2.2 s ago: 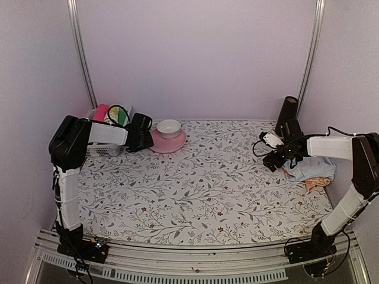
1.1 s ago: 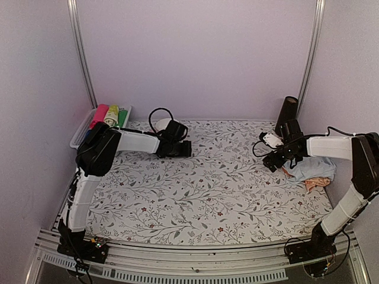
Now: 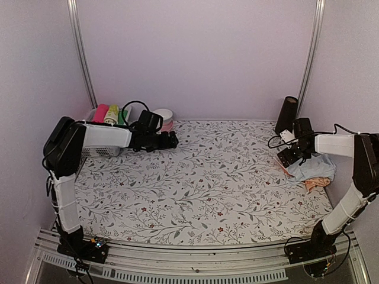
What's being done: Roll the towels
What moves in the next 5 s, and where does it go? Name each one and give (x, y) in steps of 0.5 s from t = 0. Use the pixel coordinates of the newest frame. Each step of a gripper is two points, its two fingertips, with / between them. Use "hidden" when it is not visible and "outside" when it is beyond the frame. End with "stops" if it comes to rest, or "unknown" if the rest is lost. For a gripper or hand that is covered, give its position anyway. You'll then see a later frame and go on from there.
light blue towel: (310, 169) (310, 169) (310, 169) (310, 169) (310, 168) (313, 167) (283, 162) (243, 158) (243, 170) stops
robot's left gripper: (159, 146)/(178, 142) (156, 167)/(176, 169) (158, 177)/(177, 180) (160, 176)/(179, 180) (160, 176)/(180, 179) (161, 176)/(180, 179) (163, 172)/(183, 177) (180, 162)/(198, 171) (205, 177)/(218, 192) (203, 195)/(209, 206) (205, 197)/(209, 206)
robot's right gripper: (280, 160)/(297, 149) (285, 167)/(300, 153) (288, 177)/(297, 166) (288, 174)/(294, 166) (287, 178)/(293, 169) (294, 164)/(295, 164) (289, 71)/(290, 71) (268, 99)/(268, 99) (275, 121)/(276, 121) (281, 124)/(281, 124) (281, 124)/(282, 124)

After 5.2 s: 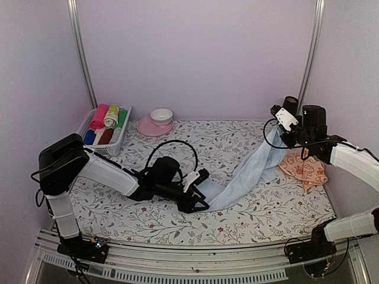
light blue towel: (245, 173) (245, 173) (240, 168) (230, 162) (219, 161) (224, 170) (228, 173) (229, 173) (229, 173) (228, 173) (226, 163)
robot's left gripper: (205, 200)/(209, 208) (208, 202)/(210, 206) (208, 206)/(208, 206) (177, 129)/(177, 129) (154, 131)/(154, 131) (158, 154)/(170, 159) (190, 167)/(200, 180) (197, 180)/(205, 194) (192, 183)/(198, 193) (182, 186)/(184, 189) (169, 178)/(169, 179)
robot's right gripper: (281, 126)/(281, 125) (281, 125)/(282, 125) (280, 126)/(281, 126) (276, 136)/(277, 136) (277, 137)/(277, 136) (276, 135)/(277, 134) (275, 133)/(275, 133) (277, 135)/(277, 135) (277, 136)/(278, 135) (277, 136)/(278, 136) (276, 133)/(276, 132)

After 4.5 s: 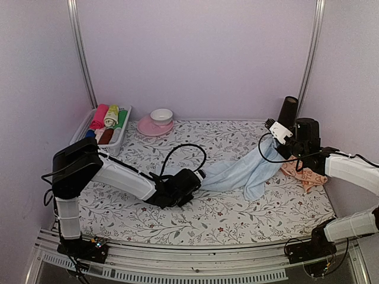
light blue towel: (229, 173) (226, 164) (221, 166) (215, 181) stops
robot's left gripper: (182, 185)/(186, 189) (170, 181)/(170, 181) (140, 136)/(141, 136) (151, 168)/(151, 168) (149, 167)/(149, 167) (149, 167)/(149, 167) (150, 167)/(150, 167) (150, 167)/(150, 167) (153, 167)/(153, 167) (179, 167)/(179, 167) (179, 166)/(179, 166)
robot's right gripper: (277, 136)/(278, 136) (276, 135)/(277, 134) (274, 143)/(276, 138) (264, 159)/(267, 151) (271, 188)/(272, 177) (269, 206)/(268, 196) (263, 199)/(261, 191) (264, 194)/(264, 194) (263, 185)/(263, 169) (223, 189)/(223, 166) (215, 202)/(214, 183)

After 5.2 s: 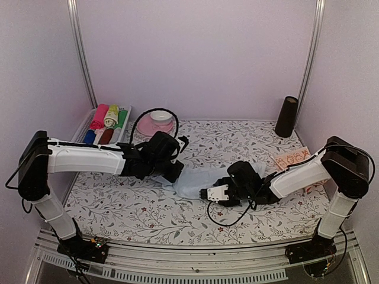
light blue towel: (215, 183) (218, 179) (223, 176) (224, 175) (224, 174) (224, 173) (223, 174) (223, 174) (223, 174) (222, 168) (197, 163)
robot's left gripper: (177, 167)/(177, 167) (174, 176)/(174, 176) (190, 184)/(196, 191) (191, 179)/(206, 194) (195, 184)/(211, 201) (196, 186)/(210, 201) (194, 188)/(205, 201) (194, 192)/(201, 201) (195, 196)/(198, 199) (179, 179)/(179, 179) (131, 128)/(131, 128)
robot's right gripper: (215, 197)/(215, 185) (241, 165)/(241, 164) (258, 161)/(258, 161) (259, 163)/(259, 163) (263, 162)/(263, 162) (266, 161)/(266, 161) (266, 161)/(266, 161) (266, 161)/(266, 161) (266, 161)/(266, 161) (261, 163)/(263, 159) (245, 169)/(249, 159)

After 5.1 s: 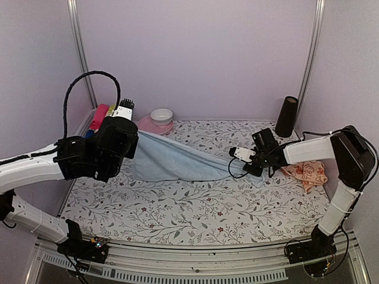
light blue towel: (187, 162) (176, 161) (179, 157) (188, 158) (181, 181) stops
robot's left gripper: (123, 129)/(124, 129) (99, 123)/(99, 123) (104, 124)/(104, 124) (98, 114)/(98, 114) (116, 134)/(116, 134) (114, 138)/(115, 138) stops
robot's right gripper: (245, 169)/(249, 159) (250, 162)/(253, 154) (261, 131)/(261, 131) (256, 131)/(257, 129) (240, 166)/(241, 161) (250, 171)/(252, 164) (254, 171)/(256, 164) (256, 172)/(258, 167) (259, 176)/(261, 172) (261, 175)/(262, 173) (263, 174)/(263, 172)

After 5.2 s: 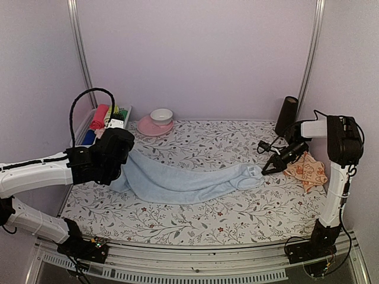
light blue towel: (181, 182) (181, 182) (181, 182) (194, 160) (203, 139) (205, 150) (204, 162) (203, 164) (203, 166) (203, 170) (203, 173)
robot's left gripper: (112, 139)/(112, 139) (113, 140)/(113, 140) (113, 140)/(113, 140) (115, 131)/(115, 131) (97, 110)/(97, 110) (95, 101)/(96, 101) (131, 131)/(131, 131) (131, 135)/(131, 135) (124, 137)/(124, 137) (122, 143)/(122, 143) (121, 153)/(121, 153)
robot's right gripper: (263, 173)/(263, 172) (262, 173)/(263, 172) (262, 174)/(262, 174) (277, 141)/(277, 141) (313, 105)/(313, 105) (310, 96)/(310, 96) (278, 135)/(278, 135) (277, 131)/(277, 131) (281, 138)/(281, 138) (288, 153)/(288, 152) (291, 167)/(291, 167)

